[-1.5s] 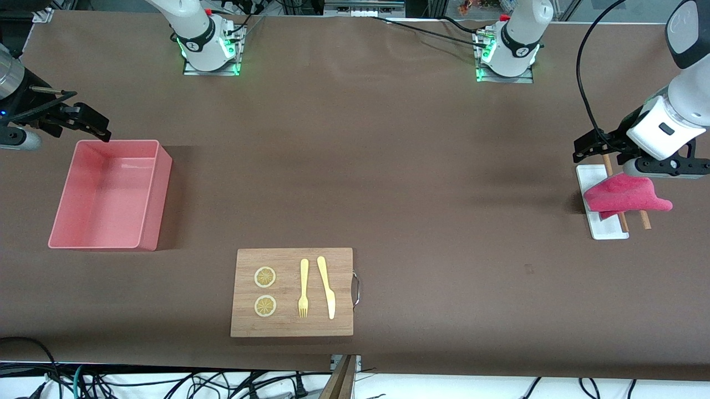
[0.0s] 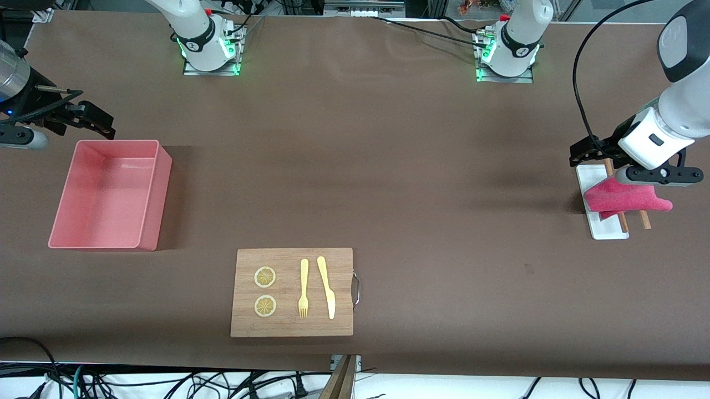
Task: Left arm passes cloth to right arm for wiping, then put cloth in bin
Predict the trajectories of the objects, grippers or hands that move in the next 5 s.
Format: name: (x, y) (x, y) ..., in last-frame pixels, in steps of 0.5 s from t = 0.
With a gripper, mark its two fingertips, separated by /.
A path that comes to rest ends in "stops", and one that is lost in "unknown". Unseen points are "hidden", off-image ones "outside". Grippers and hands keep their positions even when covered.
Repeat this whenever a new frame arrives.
robot's left gripper: (573, 162)/(614, 163) (600, 176)/(641, 180) (674, 160)/outside (698, 142)/outside (676, 142)/(691, 169) (646, 155)/(659, 182) (635, 163)/(650, 189) (631, 168)/(646, 194) (629, 174)/(642, 196) (631, 181)/(639, 194) (636, 189)/(637, 189)
robot's right gripper: (67, 132)/(111, 136) (70, 125)/(114, 129) (70, 125)/(115, 129) (70, 125)/(115, 128) (70, 124)/(115, 128) (70, 125)/(115, 128) (73, 128)/(116, 132) (78, 139)/(121, 143) (94, 141)/(137, 143) (89, 137)/(134, 137) (92, 116)/(139, 114)

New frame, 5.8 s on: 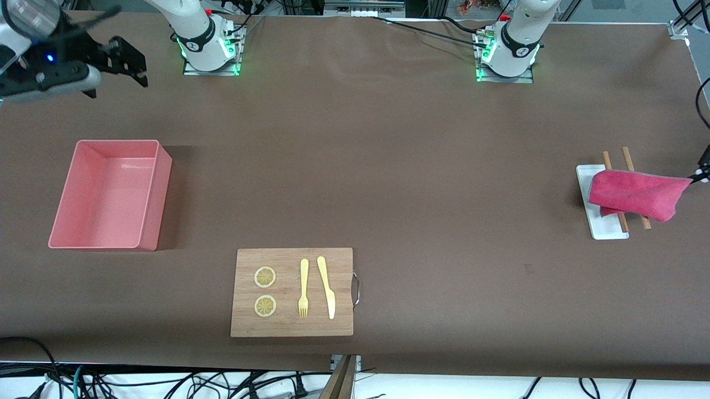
pink cloth: (637, 194) (649, 188) (640, 195) (582, 200) (493, 184) (431, 175) (398, 168) (360, 146) (367, 149) (355, 148) (314, 141)
robot's left gripper: (691, 182)/(691, 182) outside outside (643, 165)/(643, 165) (521, 151)/(522, 151) (457, 125)/(458, 125) (383, 115)/(384, 115) (347, 90)/(348, 90) (345, 89)/(346, 89) (344, 90)/(349, 91) (347, 98)/(381, 102)
robot's right gripper: (97, 94)/(144, 84) (110, 86)/(151, 67) (153, 143)/(174, 108) (210, 162)/(212, 123) (263, 178)/(265, 139) (313, 172)/(315, 133) (343, 163)/(349, 124) (356, 167)/(363, 129) (363, 160)/(366, 146) (354, 157)/(355, 156) (310, 152)/(310, 151)

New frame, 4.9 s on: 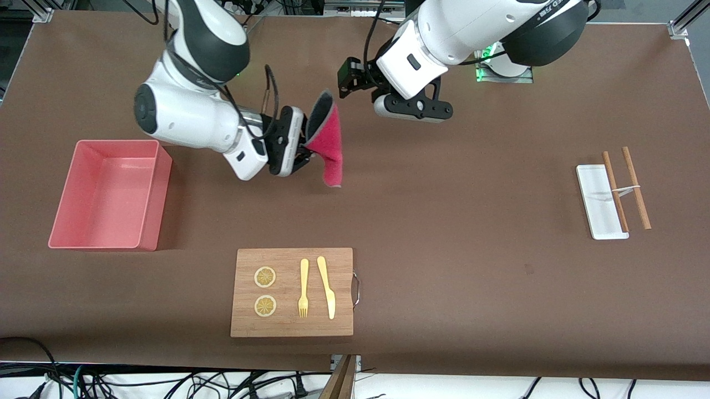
pink cloth: (325, 137) (269, 157) (225, 179) (192, 180) (193, 187) (196, 196) (209, 200) (239, 195) (274, 186) (304, 182) (297, 185)
robot's left gripper: (342, 94)/(371, 98) (385, 118)/(428, 120) (475, 152)/(517, 160) (534, 169)/(575, 179) (556, 163)/(596, 175) (559, 146)/(601, 161) (570, 143)/(612, 156) stops
robot's right gripper: (322, 151)/(322, 150) (262, 161)/(263, 161) (229, 162)/(229, 161) (195, 159)/(195, 158) (194, 172)/(195, 172) (192, 186)/(193, 186) (208, 192)/(209, 192) (237, 188)/(238, 188) (279, 175)/(279, 175) (314, 164)/(315, 164) (291, 174)/(292, 175)

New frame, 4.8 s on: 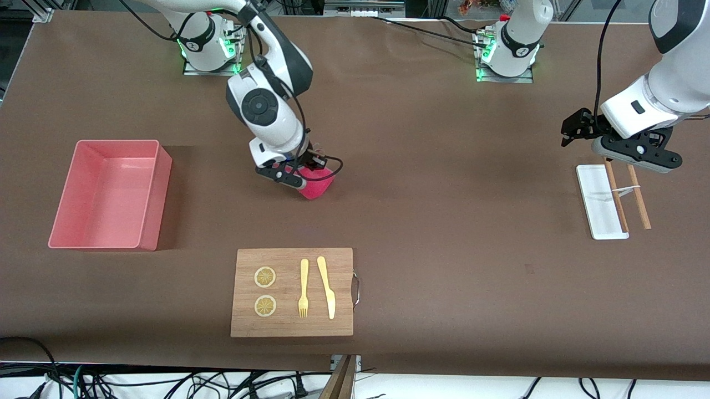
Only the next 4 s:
pink cloth: (313, 182) (280, 188) (240, 193) (200, 198) (153, 194) (106, 174) (106, 178) (117, 190) (129, 201)
robot's left gripper: (566, 143)/(608, 155) (566, 143)/(608, 155) (565, 142)/(607, 155) (560, 144)/(601, 157) (560, 149)/(602, 162) (560, 153)/(602, 166) stops
robot's right gripper: (311, 167)/(312, 167) (270, 179)/(270, 179) (218, 190)/(219, 190) (184, 194)/(185, 194) (149, 178)/(150, 178) (97, 155)/(98, 155) (81, 154)/(92, 151) (56, 149)/(96, 138) (64, 120)/(108, 114)

